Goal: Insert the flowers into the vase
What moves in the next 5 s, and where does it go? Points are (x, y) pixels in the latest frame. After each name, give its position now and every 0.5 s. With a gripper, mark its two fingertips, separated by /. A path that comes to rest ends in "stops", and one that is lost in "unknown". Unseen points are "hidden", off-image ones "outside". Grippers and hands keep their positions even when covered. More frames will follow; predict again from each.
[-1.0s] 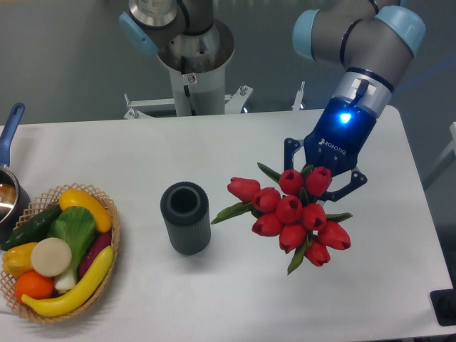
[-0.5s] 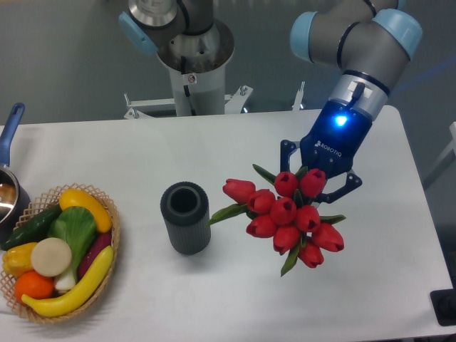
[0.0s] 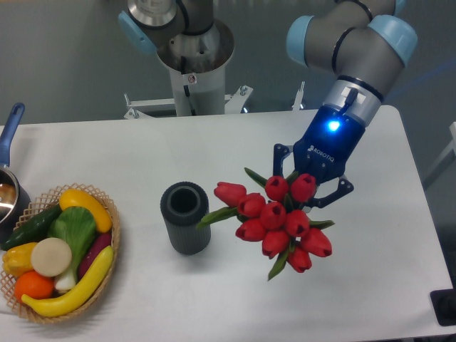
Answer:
red tulip bouquet: (278, 219) (244, 216) (217, 187) (191, 158) (167, 138) (161, 154) (167, 180) (169, 192) (169, 193) (171, 194) (178, 196)
gripper: (291, 224)/(274, 213) (260, 226)/(244, 214) (235, 204)/(220, 191) (196, 166)/(182, 153) (179, 162)/(166, 149) (170, 172)/(158, 158) (176, 196)/(164, 182) (178, 203)/(167, 190) (177, 202)/(166, 189) (176, 204)/(165, 191) (183, 209)/(169, 192)

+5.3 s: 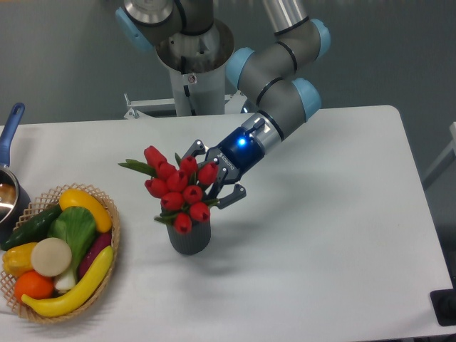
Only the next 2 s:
red tulip bouquet: (182, 197) (181, 188) (180, 179) (180, 175) (181, 175)
gripper: (192, 211)/(174, 190) (206, 209)/(176, 177) (219, 207)/(190, 178) (288, 186)/(251, 166) (367, 171)/(318, 158)

